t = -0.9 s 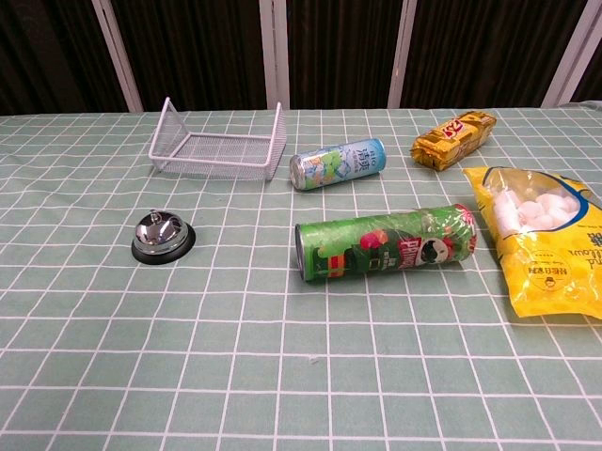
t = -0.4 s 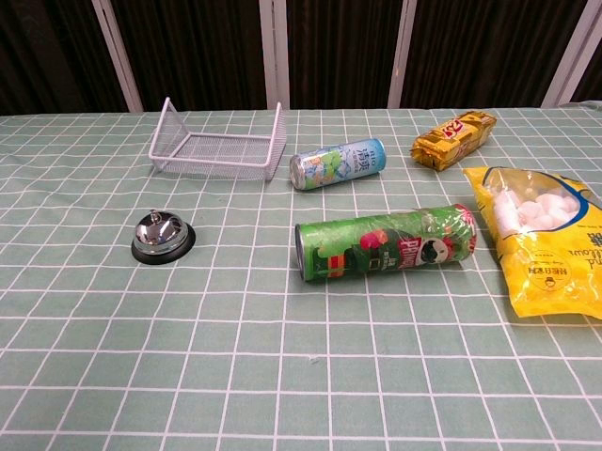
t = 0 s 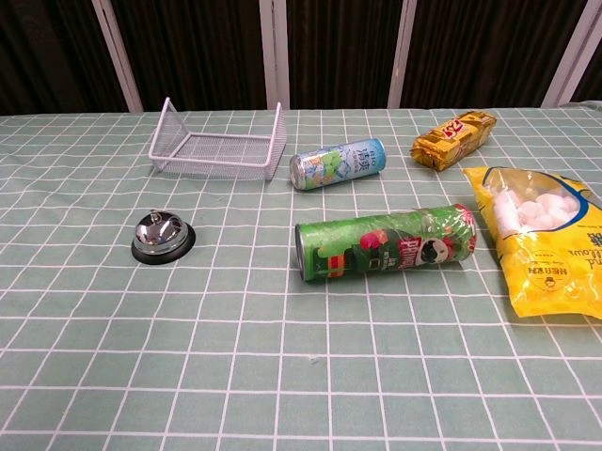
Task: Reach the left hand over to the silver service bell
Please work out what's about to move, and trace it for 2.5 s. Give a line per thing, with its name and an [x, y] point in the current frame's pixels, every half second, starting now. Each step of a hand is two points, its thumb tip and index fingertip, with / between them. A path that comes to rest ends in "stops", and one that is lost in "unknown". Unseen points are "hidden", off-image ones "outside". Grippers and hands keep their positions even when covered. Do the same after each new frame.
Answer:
robot hand with orange fingertips: outside outside [71, 210]/[134, 173] [98, 234]/[155, 196] [116, 239]/[170, 203] [120, 226]/[173, 194]

